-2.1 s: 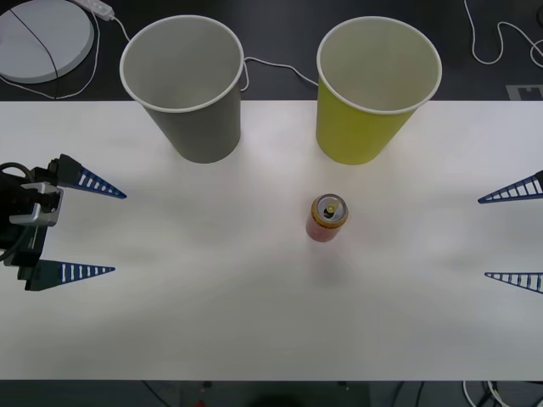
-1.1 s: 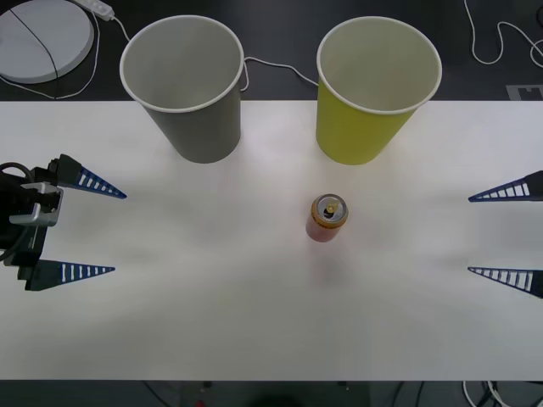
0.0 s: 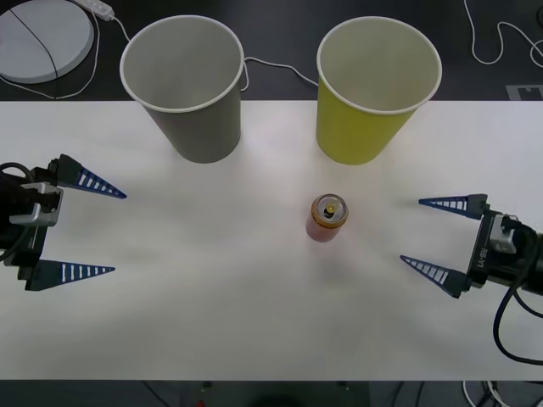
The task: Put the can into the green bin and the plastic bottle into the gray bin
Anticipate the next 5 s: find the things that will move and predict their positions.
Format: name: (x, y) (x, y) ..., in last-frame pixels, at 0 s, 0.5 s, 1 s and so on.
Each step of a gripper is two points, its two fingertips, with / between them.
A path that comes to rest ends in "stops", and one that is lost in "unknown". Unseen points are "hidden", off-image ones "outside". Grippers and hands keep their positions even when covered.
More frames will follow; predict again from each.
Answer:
orange and red drink can: (327, 218) (327, 218) (327, 218) (327, 218) (327, 218) (327, 218) (324, 221) (332, 219) (353, 218) (383, 216) (417, 198)
robot's right gripper: (403, 257)/(419, 205) (378, 255)/(398, 207) (350, 254)/(369, 208) (324, 251)/(344, 206) (303, 246)/(324, 201) (297, 243)/(318, 201) (303, 226)/(309, 215) (312, 225)/(317, 214) (334, 232)/(338, 220) (360, 228)/(366, 216) (395, 220)/(403, 210)

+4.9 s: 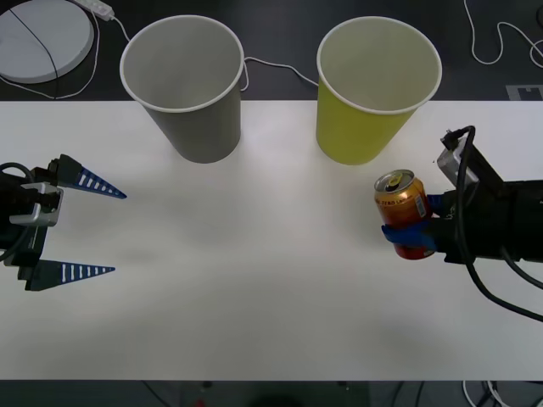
orange and red drink can: (406, 215) (448, 154) (466, 102) (448, 64) (429, 39) (410, 33) (382, 63) (364, 97) stops
robot's right gripper: (385, 224)/(392, 213) (431, 193)/(440, 183) (450, 111)/(459, 101) (433, 73)/(442, 65) (405, 50)/(414, 41) (385, 45)/(395, 36) (375, 55)/(400, 26) (391, 53)/(424, 8) (428, 73)/(451, 21) (465, 131)/(474, 65) (479, 192)/(479, 122)

